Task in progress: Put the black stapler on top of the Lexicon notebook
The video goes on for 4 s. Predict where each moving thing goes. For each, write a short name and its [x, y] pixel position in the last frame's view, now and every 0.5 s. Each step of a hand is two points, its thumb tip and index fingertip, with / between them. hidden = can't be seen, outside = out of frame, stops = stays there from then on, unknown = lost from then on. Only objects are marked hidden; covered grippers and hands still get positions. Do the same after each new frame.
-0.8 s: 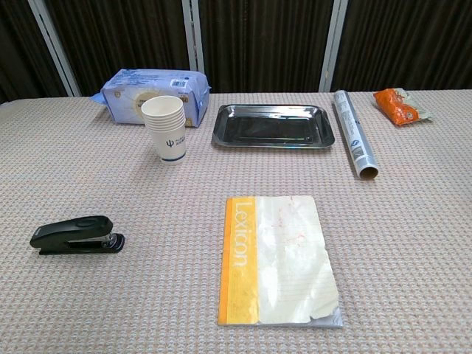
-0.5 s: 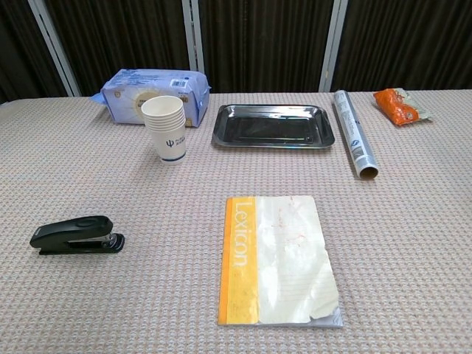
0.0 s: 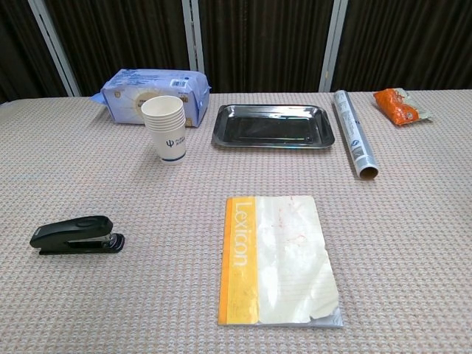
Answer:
black stapler: [77, 236] [77, 236] [77, 237] [98, 223] [215, 206] [278, 220] [289, 239] [289, 249] [289, 249]
robot hand: outside [29, 257]/[63, 190] [72, 252]/[86, 221] [103, 232]/[104, 204] [219, 217]/[220, 186] [282, 232]/[285, 203] [282, 247]/[306, 187] [179, 225]/[218, 132] [38, 179]/[73, 74]

